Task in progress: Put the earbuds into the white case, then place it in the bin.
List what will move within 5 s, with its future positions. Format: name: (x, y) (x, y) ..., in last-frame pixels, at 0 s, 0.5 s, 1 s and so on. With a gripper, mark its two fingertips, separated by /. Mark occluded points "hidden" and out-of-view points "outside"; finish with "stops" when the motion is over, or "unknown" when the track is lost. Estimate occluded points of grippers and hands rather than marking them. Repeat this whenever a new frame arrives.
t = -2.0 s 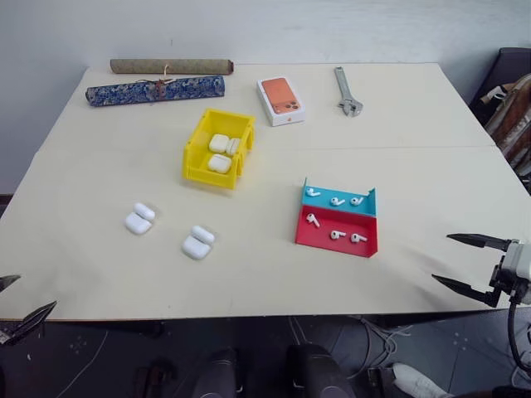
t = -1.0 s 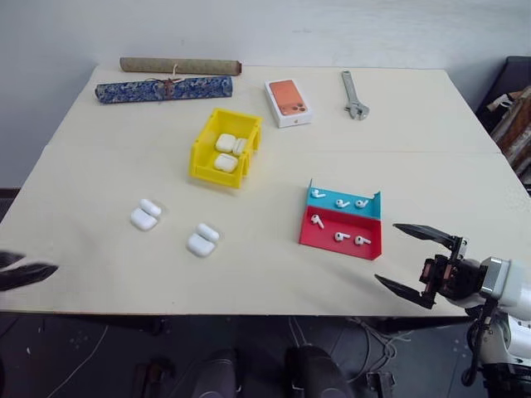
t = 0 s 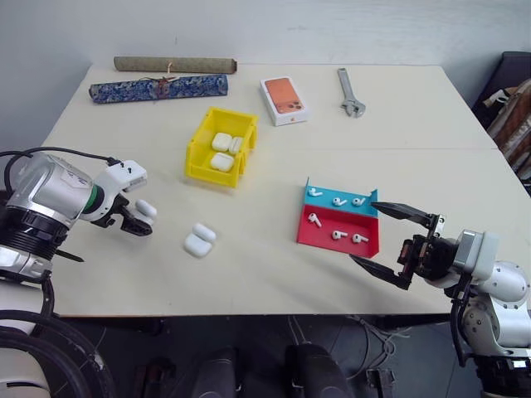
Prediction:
white earbud charging case: (142, 216) (145, 217) (163, 210) (226, 211) (282, 237) (279, 249) (280, 255) (280, 252) (279, 250) stops
white earbud: (359, 238) (358, 238) (361, 239) (365, 240) (362, 240) (365, 242) (368, 243) (366, 242) (367, 242) stops
left gripper: (128, 212)/(153, 232) (133, 214)/(157, 235) (157, 206)/(174, 229) (226, 202)/(241, 236) (282, 224)/(298, 263) (280, 235)/(292, 274) (281, 240)/(290, 279) (281, 237)/(291, 274) (279, 236)/(289, 273) stops
right gripper: (370, 204)/(348, 254) (371, 204)/(349, 254) (384, 212)/(363, 260) (423, 236)/(404, 279) (433, 242)/(417, 279) (390, 234)/(383, 261) (361, 231)/(358, 251) (362, 233)/(359, 252) (363, 235)/(361, 250) (365, 239)/(363, 249) (367, 241)/(365, 248)

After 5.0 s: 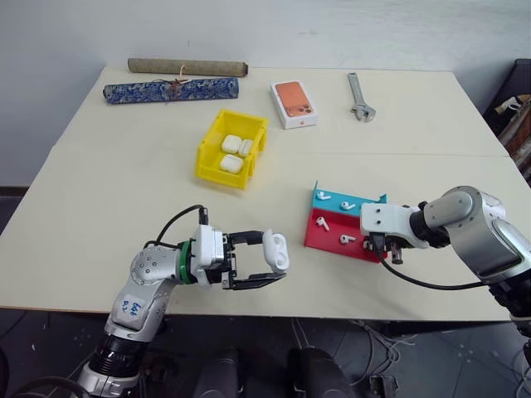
white earbud charging case: (275, 251) (268, 250) (267, 226) (279, 218) (281, 220) (282, 222) (283, 223) (261, 227) (248, 228) stops
white earbud: (370, 245) (371, 247) (357, 183) (298, 203) (292, 208) (291, 212) (290, 215) (266, 218) (252, 219) stops
left gripper: (276, 237)/(286, 274) (270, 236)/(280, 274) (269, 216)/(281, 254) (280, 206)/(293, 248) (282, 208)/(295, 249) (283, 210)/(297, 251) (284, 210)/(297, 251) (261, 215)/(274, 253) (249, 218)/(261, 252) (252, 216)/(265, 249) (252, 220)/(266, 252)
right gripper: (367, 241)/(365, 248) (368, 243)/(366, 250) (353, 173)/(350, 188) (295, 191)/(292, 211) (290, 192)/(287, 214) (292, 191)/(289, 217) (295, 182)/(294, 225) (420, 225)/(400, 256) (470, 230)/(446, 254) (387, 188)/(384, 208) (362, 190)/(366, 207)

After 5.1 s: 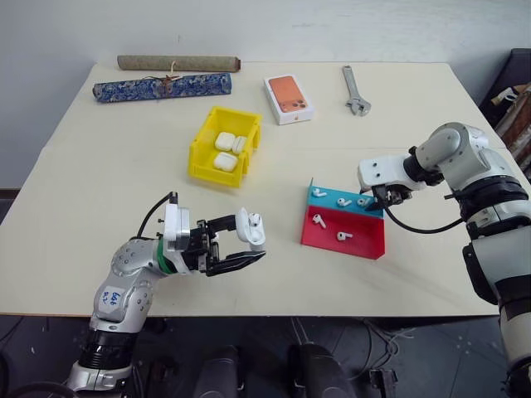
white earbud charging case: (251, 229) (254, 229) (252, 227) (254, 226) (254, 226) (254, 227) (253, 228) (253, 230) (252, 232) (253, 224) (262, 200)
white earbud: (254, 221) (257, 220) (255, 218) (256, 217) (256, 217) (256, 217) (256, 218) (256, 221) (256, 223) (257, 215) (265, 191)
white earbud: (363, 201) (364, 201) (365, 201) (358, 201) (358, 200) (357, 200) (357, 200) (357, 199) (357, 198) (352, 189) (321, 175)
left gripper: (252, 221)/(266, 253) (254, 220)/(269, 253) (253, 218)/(267, 251) (255, 217)/(270, 250) (255, 217)/(270, 250) (255, 217)/(269, 250) (254, 219)/(269, 251) (254, 221)/(269, 254) (253, 222)/(268, 256) (254, 214)/(268, 248) (262, 193)/(278, 223)
right gripper: (359, 192)/(364, 210) (359, 193)/(364, 211) (360, 194)/(364, 209) (362, 198)/(363, 205) (359, 194)/(362, 208) (357, 192)/(360, 211) (353, 192)/(355, 209) (353, 194)/(354, 205) (354, 194)/(354, 203) (350, 183)/(349, 193) (320, 167)/(316, 180)

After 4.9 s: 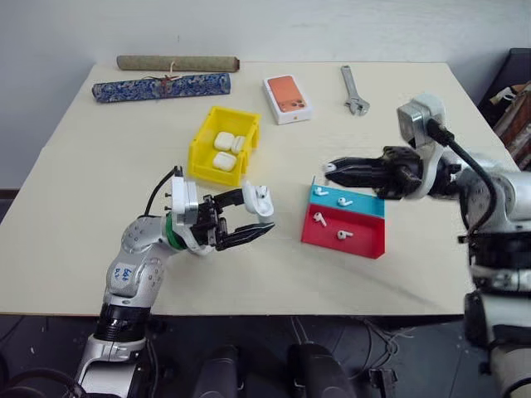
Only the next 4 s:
white earbud charging case: (259, 201) (275, 197) (275, 198) (272, 205) (269, 223) (282, 230) (280, 227) (241, 185) (206, 137)
white earbud: (262, 192) (278, 187) (279, 188) (276, 196) (273, 216) hidden hidden hidden hidden
white earbud: (329, 171) (289, 190) (283, 197) (279, 208) (275, 230) hidden hidden hidden hidden
left gripper: (259, 193)/(275, 224) (275, 190)/(291, 221) (276, 192)/(292, 222) (273, 199)/(287, 230) (270, 211)/(275, 244) (283, 216)/(285, 248) (278, 213)/(282, 245) (234, 175)/(247, 203) (197, 133)/(218, 152)
right gripper: (328, 163)/(324, 176) (290, 181)/(285, 195) (283, 188)/(278, 202) (305, 196)/(309, 219) (326, 192)/(327, 212) (280, 210)/(281, 214) (300, 220)/(301, 223) (374, 204)/(359, 221) (424, 189)/(386, 225)

